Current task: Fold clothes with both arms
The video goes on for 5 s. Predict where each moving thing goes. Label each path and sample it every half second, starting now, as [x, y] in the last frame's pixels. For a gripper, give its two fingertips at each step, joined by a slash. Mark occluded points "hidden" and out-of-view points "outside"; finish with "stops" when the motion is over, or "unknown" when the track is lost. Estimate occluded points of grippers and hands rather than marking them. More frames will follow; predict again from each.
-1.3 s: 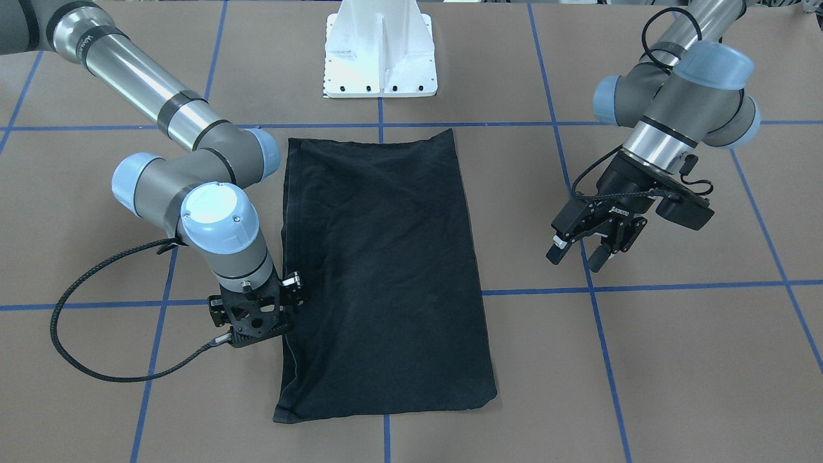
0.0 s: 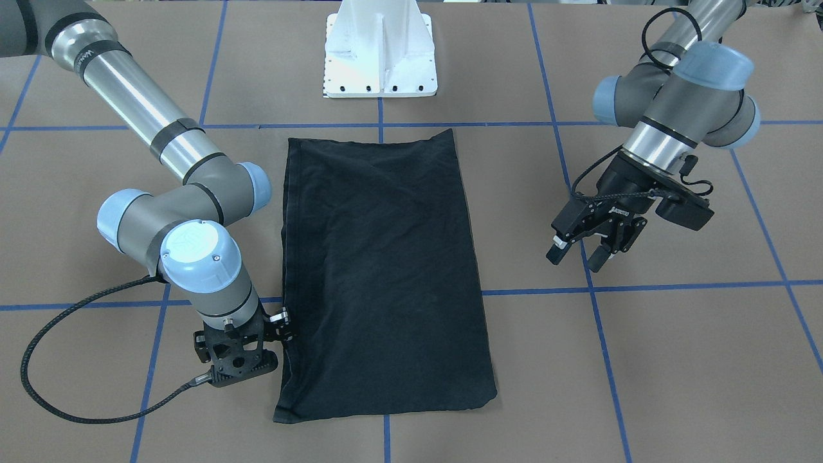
robot's left gripper: [589, 269]/[553, 261] [576, 248]/[540, 236] [511, 175]/[480, 164] [459, 145]/[432, 140] [460, 143]/[434, 142] [457, 139]/[431, 140] [454, 134]/[427, 135] [453, 134]/[426, 135] [449, 136]/[426, 137] [445, 138]/[428, 139] [435, 139]/[434, 139]
robot's right gripper: [285, 342]/[234, 357] [288, 319]/[236, 337] [276, 252]/[225, 262] [260, 196]/[213, 203] [260, 170]/[214, 177] stops

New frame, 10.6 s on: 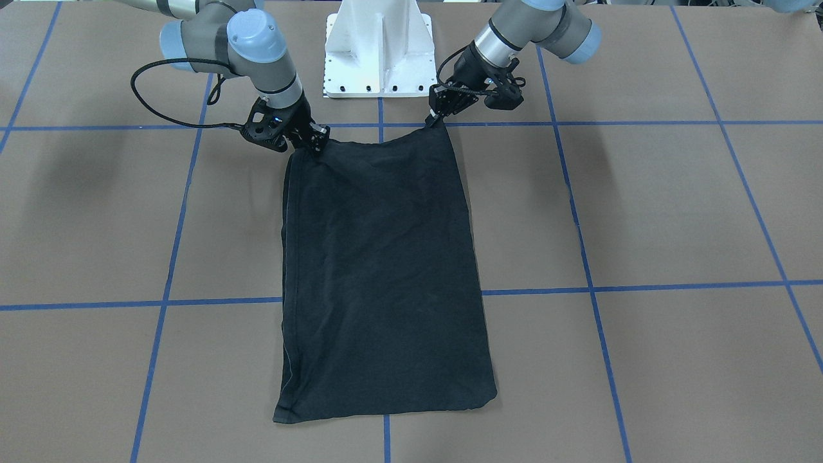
black garment: [381, 282] [381, 282] [381, 282] [381, 267] [381, 246] [381, 226] [383, 237] [385, 257] [388, 274] [390, 282] [393, 289]
robot's left gripper: [428, 126]/[427, 126] [428, 126]/[427, 126] [427, 125]/[427, 125] [427, 112]/[426, 112] [424, 86]/[423, 86] [421, 69]/[420, 69] [430, 99]/[430, 99] [455, 190]/[454, 190] [468, 252]/[467, 252] [466, 274]/[465, 275] [481, 295]/[481, 296]
robot's right gripper: [319, 152]/[301, 145] [316, 149]/[306, 146] [316, 149]/[315, 149] [315, 139]/[314, 139] [310, 104]/[309, 104] [310, 90]/[308, 89] [299, 122]/[298, 122] [298, 185]/[296, 184] [300, 249]/[299, 249] [303, 288]/[302, 287] [314, 304]/[312, 303]

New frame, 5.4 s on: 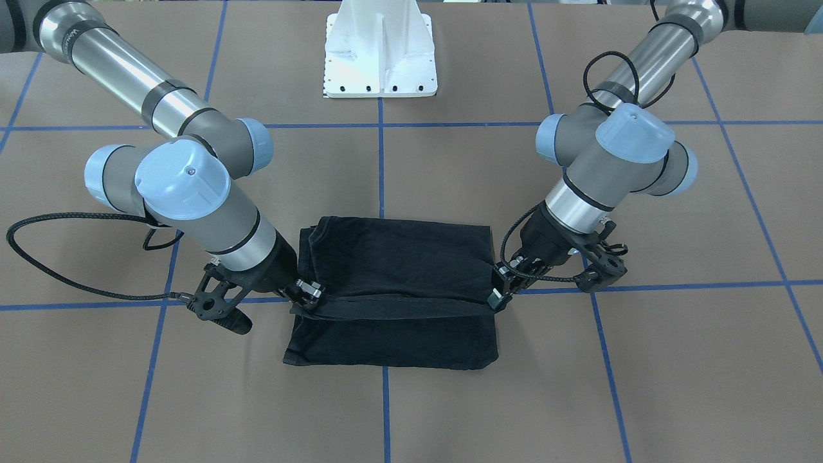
robot's left gripper: [493, 305]/[492, 305] [487, 313]/[486, 313] [492, 317]/[475, 324] [508, 312]/[477, 326] [543, 299]/[512, 309] [640, 291]/[601, 297] [768, 273]/[721, 277] outside/[791, 264] outside/[804, 251] outside outside
robot's right gripper: [314, 306]/[313, 306] [312, 310]/[310, 309] [314, 317]/[303, 312] [318, 327]/[278, 308] [295, 329]/[252, 313] [148, 313]/[95, 306] [31, 292]/outside outside outside outside outside

